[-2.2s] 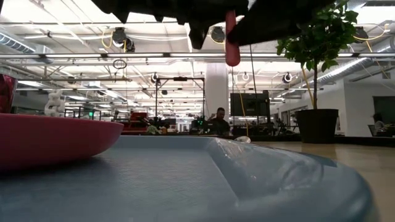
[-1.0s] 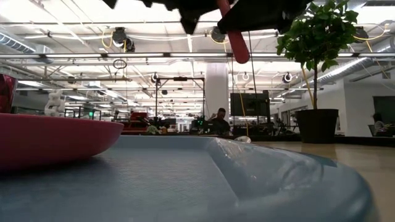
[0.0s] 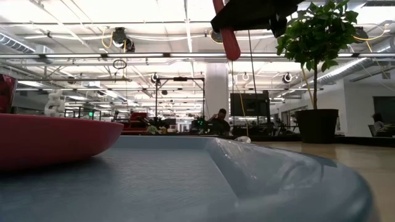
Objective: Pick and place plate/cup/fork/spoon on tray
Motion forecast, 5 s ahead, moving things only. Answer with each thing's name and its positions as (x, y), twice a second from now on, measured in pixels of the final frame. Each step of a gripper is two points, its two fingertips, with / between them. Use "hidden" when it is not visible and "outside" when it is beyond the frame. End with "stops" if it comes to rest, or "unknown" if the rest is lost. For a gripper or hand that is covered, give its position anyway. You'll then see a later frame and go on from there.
pink-handled fork: (223, 17) (222, 18) (219, 20) (215, 25) (205, 36) (190, 52) (166, 79) (147, 110) (135, 129) (124, 148) (110, 164)
robot's left gripper: outside outside outside outside outside (183, 6)/(183, 5) (174, 52)/(174, 51) (178, 80)/(178, 80) (170, 110)/(170, 110) (161, 130)/(161, 128) (155, 135)/(155, 132)
robot's right gripper: (215, 20)/(215, 21) (214, 22)/(215, 23) (210, 27)/(211, 28) (209, 29)/(210, 31) (208, 29)/(210, 31) (217, 24)/(222, 36) (241, 19)/(240, 32) (240, 24)/(239, 35) (248, 45)/(247, 53) (253, 42)/(250, 51) (251, 38)/(249, 48)

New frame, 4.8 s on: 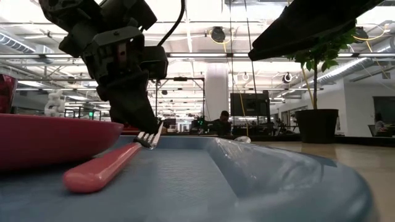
pink-handled fork: (117, 159) (102, 171) stops
robot's left gripper: (157, 134)/(157, 131) (155, 136)/(155, 131) (160, 107)/(160, 101) (168, 40)/(168, 34) (161, 15)/(161, 10) (162, 24)/(163, 19) stops
robot's right gripper: (253, 41)/(250, 50) (249, 33)/(246, 43) (249, 32)/(246, 42) (220, 45)/(225, 52) (216, 89)/(226, 94) (227, 112)/(241, 117) (233, 123)/(248, 128) (228, 139)/(242, 141) (232, 142)/(237, 143) (235, 131)/(237, 131) (243, 132)/(243, 132)

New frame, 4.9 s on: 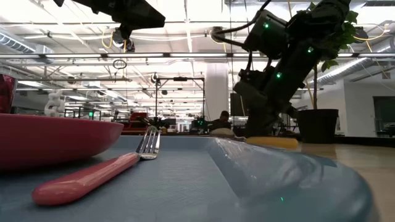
yellow-handled spoon: (255, 140) (256, 141) (256, 143) (257, 144) (257, 144) (255, 135) (254, 123) (250, 104) (239, 79) (221, 64) (214, 43)
robot's left gripper: (164, 24)/(165, 20) (164, 24)/(165, 20) (164, 24)/(165, 20) (164, 24)/(165, 20) (164, 24)/(165, 20) (164, 24)/(165, 20) (164, 24)/(165, 20) (164, 24)/(165, 20) (166, 25)/(167, 20) (179, 27)/(180, 16) (170, 41)/(170, 26)
robot's right gripper: (243, 132)/(243, 132) (242, 132)/(242, 132) (238, 126)/(245, 127) (242, 142)/(250, 138) (245, 145)/(249, 144) (243, 128)/(245, 128) (244, 122)/(245, 122) (226, 96)/(228, 98) (224, 68)/(226, 71) (200, 50)/(203, 53) (183, 49)/(186, 53)

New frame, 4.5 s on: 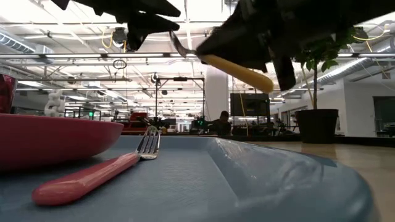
yellow-handled spoon: (221, 64) (214, 43) (207, 22) (201, 1) (204, 17) (206, 33) (202, 51) (215, 78) (207, 101) (200, 123) (190, 137)
robot's left gripper: (179, 27)/(180, 16) (170, 41)/(170, 26) (161, 18)/(159, 2) (152, 4)/outside outside outside outside stops
robot's right gripper: (200, 50)/(203, 53) (183, 49)/(186, 53) (176, 42)/(180, 46) outside outside (199, 38)/(201, 40) (173, 47)/(177, 50) (175, 70)/(180, 74) (177, 85)/(182, 89) (181, 102)/(185, 105) (177, 115)/(182, 118)

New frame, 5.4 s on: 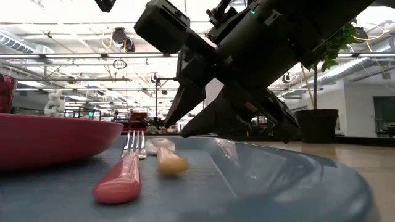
yellow-handled spoon: (166, 157) (165, 158) (165, 158) (169, 158) (169, 158) (182, 158) (192, 160) (192, 160) (192, 160) (191, 160) (188, 160)
robot's right gripper: (171, 115)/(184, 124) (154, 100)/(163, 104) (149, 122)/(150, 122) (157, 144)/(157, 144) (159, 120)/(159, 120) (177, 143)/(177, 143) (193, 137)/(193, 137) (198, 144)/(198, 144) (203, 144)/(203, 144) (190, 111)/(190, 111) (194, 115)/(194, 115)

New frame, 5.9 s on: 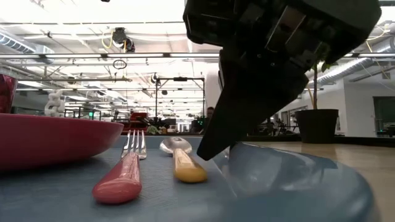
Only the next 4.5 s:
yellow-handled spoon: (183, 160) (183, 160) (182, 160) (181, 160) (186, 164) (191, 168) stops
robot's right gripper: (210, 152)/(210, 152) (190, 136)/(190, 136) (178, 135)/(178, 135) (178, 155)/(178, 155) (179, 154)/(179, 154) (160, 110)/(160, 110) (128, 124)/(128, 124) (125, 120)/(125, 120) (121, 150)/(121, 150) (136, 151)/(136, 151)

